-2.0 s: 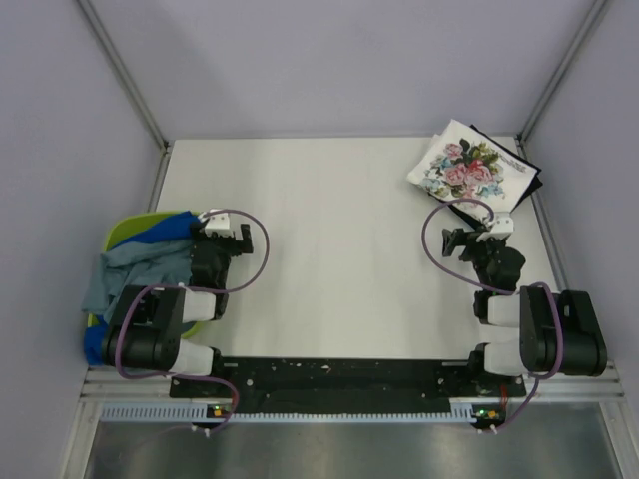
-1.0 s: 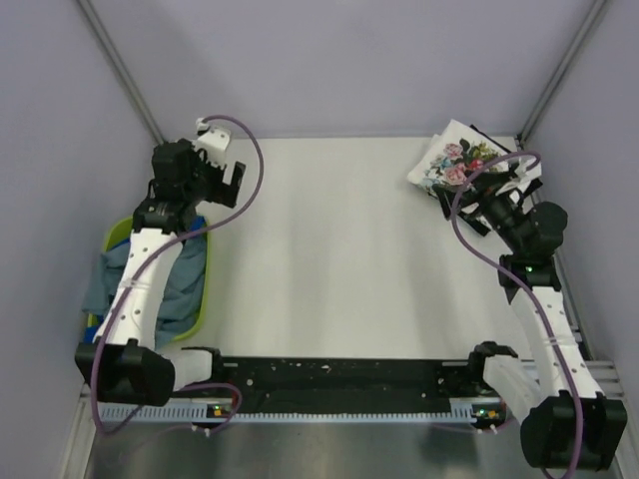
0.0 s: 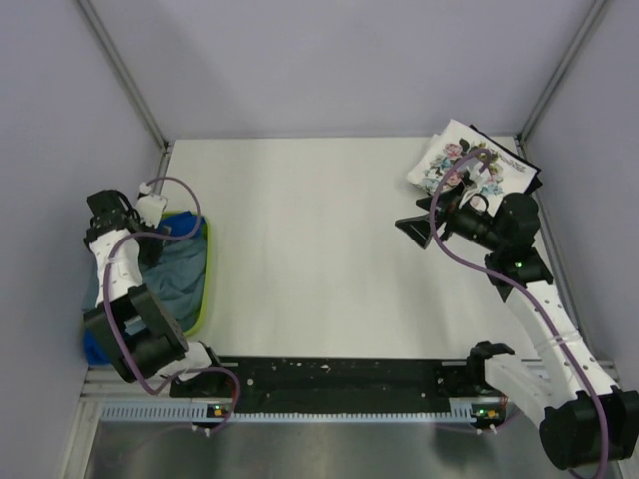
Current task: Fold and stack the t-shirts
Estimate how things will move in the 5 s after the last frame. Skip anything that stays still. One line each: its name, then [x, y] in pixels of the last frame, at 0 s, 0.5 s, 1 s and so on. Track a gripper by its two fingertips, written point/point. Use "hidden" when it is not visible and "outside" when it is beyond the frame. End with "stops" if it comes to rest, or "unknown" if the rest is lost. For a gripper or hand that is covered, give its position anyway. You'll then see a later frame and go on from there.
grey-blue t-shirt: [152, 283] [152, 278] [156, 240] [229, 251] [261, 286] [275, 297] [271, 298] [271, 297] [283, 279] [300, 203] [355, 249]
robot's left gripper: [126, 250]/[154, 260] [133, 241]/[133, 241] [80, 111]/[80, 111] [201, 133]/[201, 133] [335, 225]/[338, 230] [271, 205]/[291, 226] [214, 264]/[230, 285] [218, 275]/[228, 299] [222, 252]/[222, 252] [183, 166]/[183, 166] [205, 173]/[205, 173]
robot's right gripper: [396, 221]/[416, 201] [397, 219]/[416, 200] [394, 209]/[411, 188] [378, 210]/[393, 189] [367, 220]/[388, 205] [375, 245]/[392, 240] [366, 300]/[391, 289] [384, 285]/[384, 285] [402, 234]/[402, 234] [474, 149]/[475, 149] [453, 132]/[453, 132]

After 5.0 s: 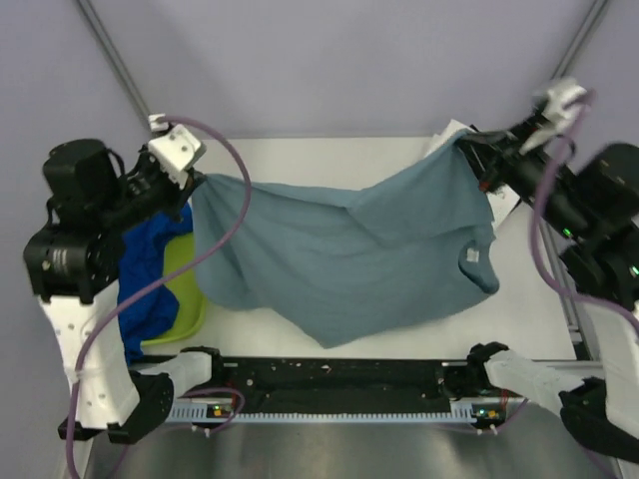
grey-blue t-shirt: [355, 249] [326, 161] [352, 200] [343, 212] [342, 214] [342, 215] [342, 212] [337, 218] [339, 225] [344, 234] [350, 252]
robot's left gripper: [204, 173]/[204, 173] [190, 91]/[190, 91] [220, 194]/[229, 205] [239, 277]/[249, 301] [262, 253]/[272, 262] [261, 252]/[271, 259] [263, 250]/[263, 250] [248, 268]/[251, 270] [243, 265]/[243, 265] [209, 264]/[209, 264] [206, 270]/[206, 270]
robot's right gripper: [455, 133]/[456, 133] [461, 46]/[462, 46] [437, 195]/[438, 195] [428, 253]/[428, 253] [432, 252]/[432, 252] [434, 251]/[434, 251] [436, 251]/[436, 251] [433, 257]/[433, 257] [433, 260]/[433, 260] [447, 277]/[447, 277] [447, 286]/[447, 286]

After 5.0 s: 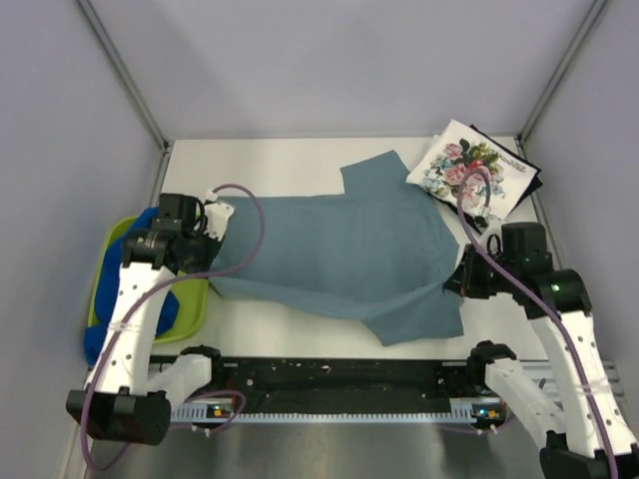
grey-blue t-shirt: [350, 253] [353, 247] [353, 242] [352, 239] [352, 238] [352, 238] [352, 238] [352, 239] [352, 239] [346, 242] [346, 247]
robot's left gripper: [207, 269]/[207, 269] [216, 270]/[216, 270] [214, 258]/[214, 258] [219, 281]/[223, 283] [232, 254]/[237, 279] [278, 287]/[262, 309] [268, 289]/[253, 304] [259, 300]/[253, 306] [247, 289]/[247, 289] [199, 295]/[199, 295] [205, 286]/[205, 286]
robot's right gripper: [445, 285]/[445, 285] [440, 255]/[441, 255] [456, 240]/[456, 240] [461, 237]/[462, 237] [454, 238]/[454, 238] [453, 242]/[453, 242] [453, 243]/[453, 243] [453, 243]/[453, 243] [455, 242]/[456, 242] [447, 264]/[447, 264] [448, 256]/[448, 256]

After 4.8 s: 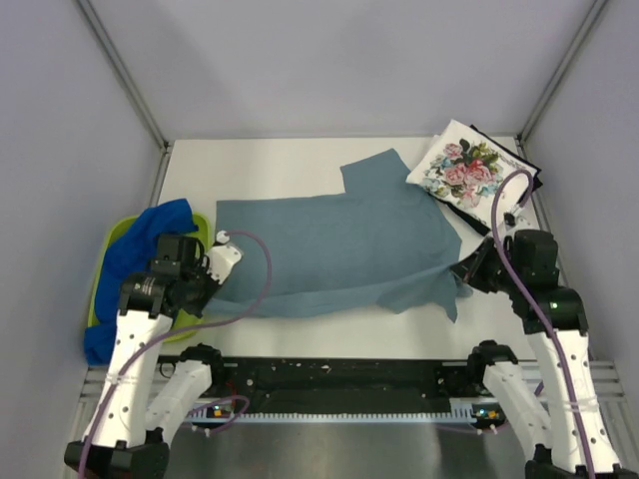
grey-blue t-shirt: [345, 247] [346, 246] [346, 244] [346, 243] [346, 242] [346, 242] [352, 252] [359, 270] stops
robot's left gripper: [204, 301]/[204, 301] [211, 272]/[211, 272] [212, 245]/[212, 245] [206, 241]/[216, 248] [229, 254]/[240, 270] [223, 297]/[230, 318] [226, 313]/[226, 313] [226, 323]/[229, 341] [228, 268]/[239, 284] [228, 227]/[244, 237] [234, 227]/[245, 242]
robot's right gripper: [453, 267]/[453, 267] [445, 249]/[446, 249] [444, 243]/[444, 243] [439, 240]/[447, 242] [454, 232]/[481, 245] [452, 280]/[472, 300] [482, 295]/[482, 295] [495, 304]/[499, 317] [487, 233]/[502, 254] [413, 163]/[430, 166] [374, 196]/[392, 193]

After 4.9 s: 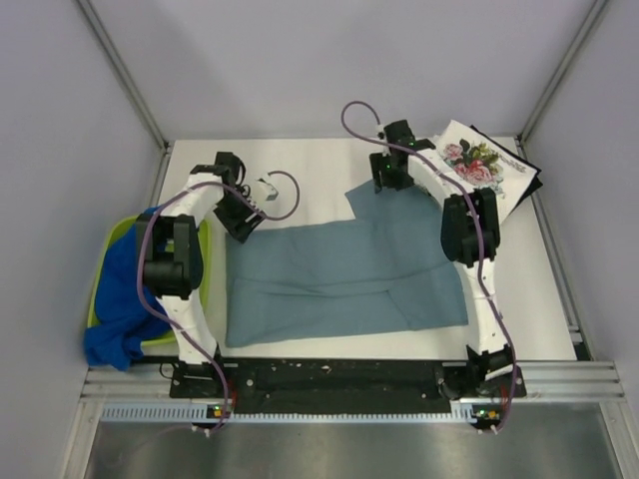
grey-blue t-shirt: [360, 272] [360, 274] [360, 278] [362, 287] [365, 295] [367, 301] [366, 299] stops
robot's left gripper: [232, 227]/[244, 242] [237, 234]/[244, 245] [238, 249]/[238, 249] [236, 253]/[236, 253] [236, 309]/[236, 309] [238, 307]/[238, 307] [235, 274]/[235, 274] [237, 249]/[237, 249] [236, 291]/[236, 291] [230, 295]/[233, 312] [319, 261]/[320, 275]
robot's right gripper: [376, 191]/[394, 188] [376, 201]/[382, 200] [381, 210]/[382, 210] [405, 224]/[405, 224] [418, 285]/[429, 286] [413, 249]/[438, 253] [434, 238]/[435, 238] [449, 223]/[450, 223] [450, 285]/[450, 286] [451, 285]/[466, 297] [452, 274]/[470, 286]

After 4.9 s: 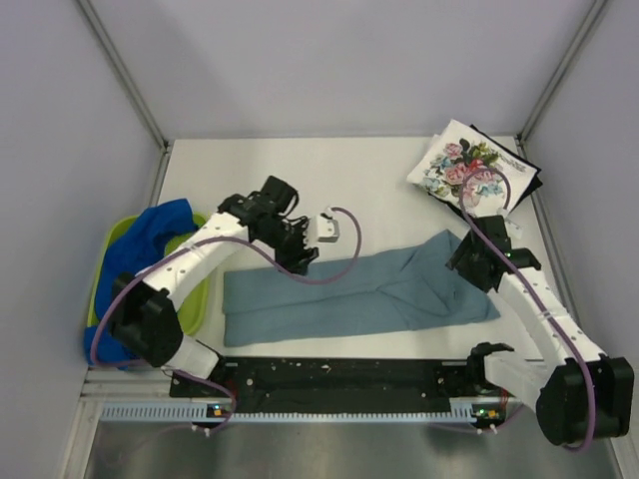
robot's left gripper: [305, 259]/[307, 274] [390, 268]/[391, 280] [422, 276]/[424, 288] [422, 288]/[422, 289] [415, 298]/[415, 298] [425, 278]/[425, 291] [423, 287]/[423, 292] [422, 296]/[422, 296] [412, 302]/[412, 302] [396, 290]/[396, 290] [387, 270]/[387, 270]
robot's right gripper: [453, 267]/[472, 280] [463, 305]/[463, 305] [462, 300]/[469, 310] [455, 292]/[466, 306] [461, 303]/[461, 303] [462, 304]/[462, 304] [462, 303]/[462, 303] [462, 303]/[462, 303] [469, 303]/[469, 304] [468, 295]/[468, 296] [459, 264]/[459, 265]

